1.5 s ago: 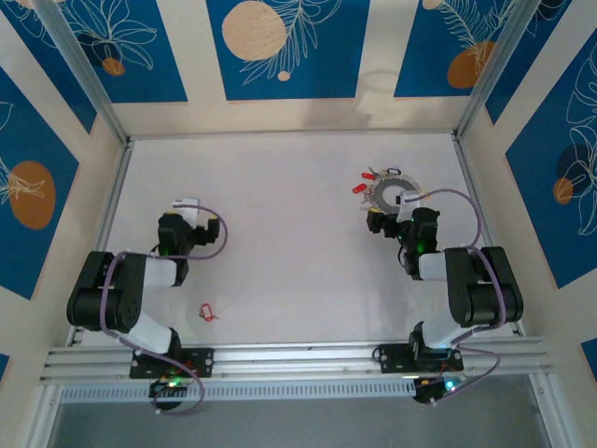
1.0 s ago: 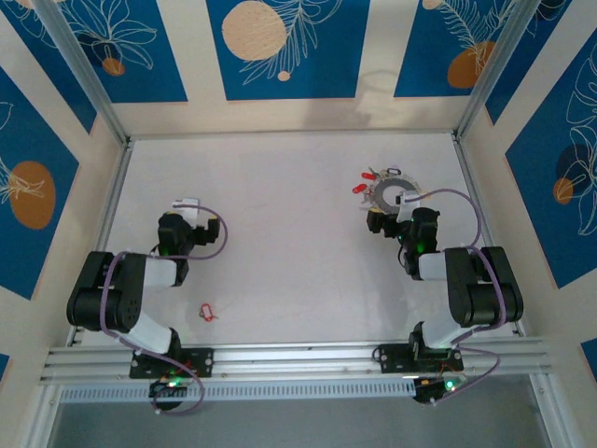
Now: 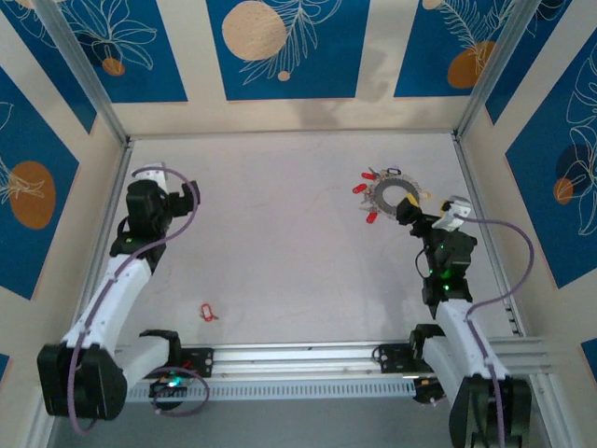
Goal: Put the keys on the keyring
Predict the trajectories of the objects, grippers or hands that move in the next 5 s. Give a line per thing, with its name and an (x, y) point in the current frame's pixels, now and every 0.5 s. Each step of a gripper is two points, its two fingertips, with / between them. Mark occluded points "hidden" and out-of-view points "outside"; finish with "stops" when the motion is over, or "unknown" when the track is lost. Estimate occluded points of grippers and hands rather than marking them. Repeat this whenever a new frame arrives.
metal keyring disc with tagged keys: (394, 194) (394, 194) (394, 194) (394, 194) (394, 194) (394, 194) (393, 194) (374, 203) (335, 219) (309, 253) (311, 256)
robot's left gripper: (152, 190)/(188, 184) (176, 194)/(207, 186) (188, 210)/(216, 200) (190, 216)/(218, 204) (190, 217)/(218, 205) (190, 218)/(218, 207) (189, 219)/(217, 208) (188, 218)/(216, 206) (194, 209)/(221, 200) (231, 201)/(250, 207) (294, 234)/(295, 246)
robot's right gripper: (410, 195)/(441, 202) (394, 205)/(415, 214) (402, 209)/(408, 213) (393, 205)/(397, 208) (388, 209)/(393, 212) (387, 210)/(394, 213) (388, 210)/(389, 211) (377, 211)/(378, 211) (337, 212)/(338, 212) (320, 225)/(320, 224) (315, 240)/(316, 239)

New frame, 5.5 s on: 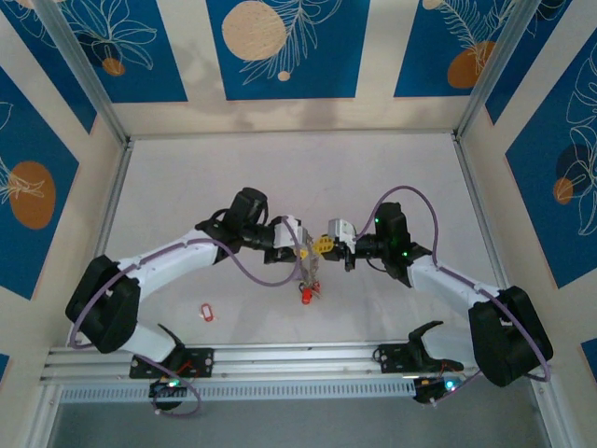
metal keyring disc with tagged keys: (310, 263) (307, 265) (306, 266) (301, 267) (299, 265) (299, 265) (299, 267) (298, 266) (297, 266) (297, 268) (298, 273)
robot's left gripper: (308, 243)/(307, 253) (311, 250)/(311, 250) (303, 253)/(303, 253) (299, 254)/(299, 254) (299, 252)/(299, 252) (299, 251)/(299, 251) (299, 250)/(299, 250) (298, 248)/(298, 248) (296, 250)/(296, 250) (294, 254)/(294, 254) (292, 250)/(291, 258)
robot's right gripper: (313, 248)/(313, 247) (312, 247)/(312, 246) (315, 255)/(316, 249) (311, 261)/(311, 258) (308, 261)/(308, 256) (311, 275)/(311, 256) (307, 269)/(308, 249) (301, 281)/(301, 265) (306, 264)/(307, 248) (298, 257)/(299, 245) (296, 252)/(296, 251)

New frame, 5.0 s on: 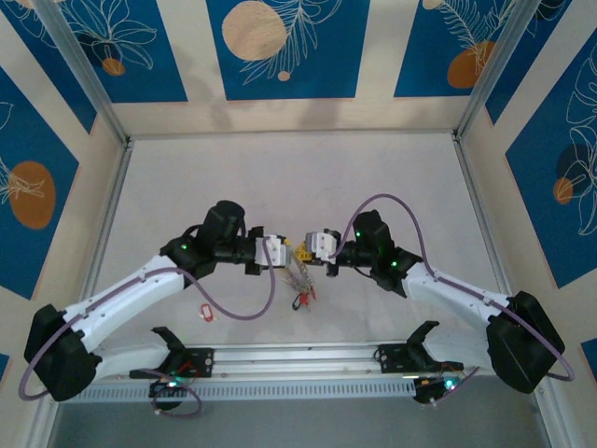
metal keyring disc with tagged keys: (298, 273) (291, 274) (287, 275) (285, 274) (281, 272) (284, 274) (285, 277) (288, 279) stops
robot's left gripper: (291, 249)/(291, 258) (283, 249)/(284, 264) (285, 251)/(285, 260) (285, 259)/(285, 259) (280, 255)/(280, 255) (280, 259)/(280, 259) (281, 254)/(281, 267) (274, 259)/(274, 275) (282, 259)/(282, 269) (285, 263)/(285, 266) (287, 261)/(287, 266)
robot's right gripper: (296, 252)/(296, 251) (292, 255)/(292, 254) (290, 257)/(290, 256) (288, 258)/(288, 257) (288, 270)/(288, 252) (286, 268)/(286, 257) (286, 263)/(286, 262) stops

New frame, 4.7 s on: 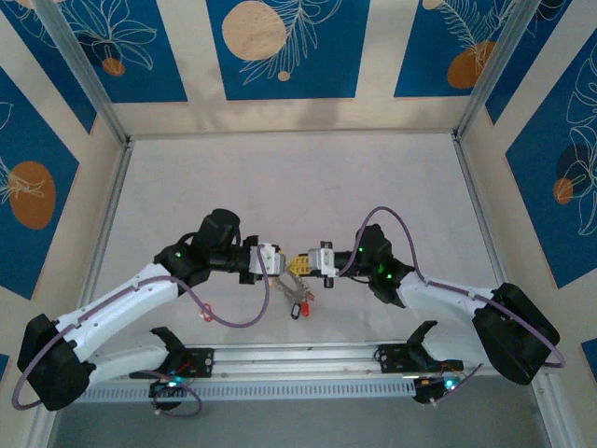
metal keyring disc with tagged keys: (288, 283) (289, 280) (290, 278) (291, 275) (289, 268) (291, 271) (291, 273) (291, 272) (292, 270) (298, 267) (301, 258)
robot's left gripper: (286, 261)/(286, 267) (288, 257)/(287, 265) (291, 256)/(291, 262) (293, 258)/(293, 258) (291, 255)/(291, 255) (293, 256)/(293, 256) (293, 257)/(293, 257) (292, 255)/(292, 255) (292, 255)/(292, 255) (291, 247)/(291, 258) (288, 246)/(290, 259)
robot's right gripper: (289, 266)/(289, 265) (290, 264)/(290, 263) (292, 260)/(292, 259) (295, 261)/(296, 255) (301, 266)/(303, 252) (304, 258)/(306, 243) (294, 261)/(294, 252) (294, 256)/(295, 250) (296, 253)/(296, 252) (301, 247)/(301, 246) (305, 244)/(305, 243)

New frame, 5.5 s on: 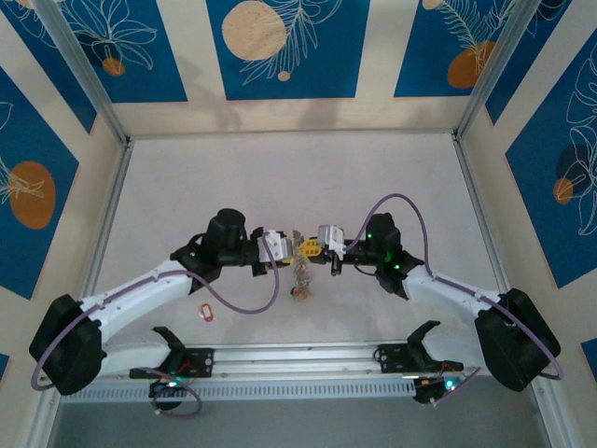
metal keyring disc with tagged keys: (300, 264) (299, 267) (296, 266) (293, 266) (290, 268) (288, 270) stops
robot's left gripper: (294, 246)/(295, 255) (294, 248)/(294, 254) (293, 253)/(293, 253) (288, 247)/(288, 247) (286, 256)/(286, 256) (285, 256)/(285, 256) (285, 253)/(285, 253) (273, 245)/(273, 262) (277, 246)/(278, 261) (285, 254)/(285, 259) (285, 257)/(285, 257)
robot's right gripper: (299, 249)/(299, 248) (297, 252)/(297, 251) (296, 252)/(296, 251) (298, 253)/(299, 245) (293, 258)/(294, 249) (288, 259)/(289, 251) (287, 255)/(288, 248) (287, 257)/(287, 257) stops

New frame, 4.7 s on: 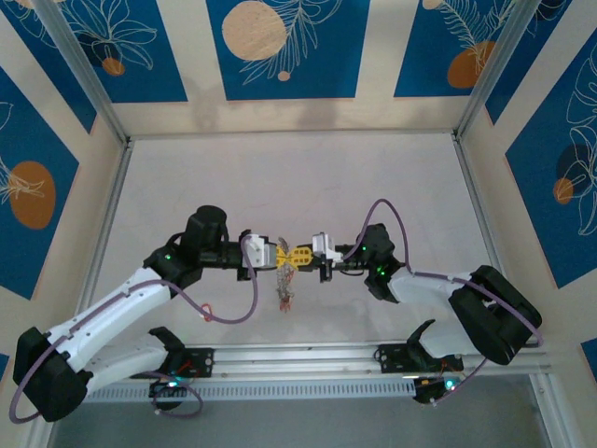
robot's right gripper: (286, 259)/(286, 258) (285, 257)/(285, 249) (282, 256)/(284, 245) (284, 265)/(286, 248) (288, 264)/(289, 251) (285, 263)/(286, 253) (284, 257)/(284, 256) (287, 260)/(287, 259) (287, 263)/(287, 262) (288, 260)/(288, 259) (287, 260)/(288, 253)

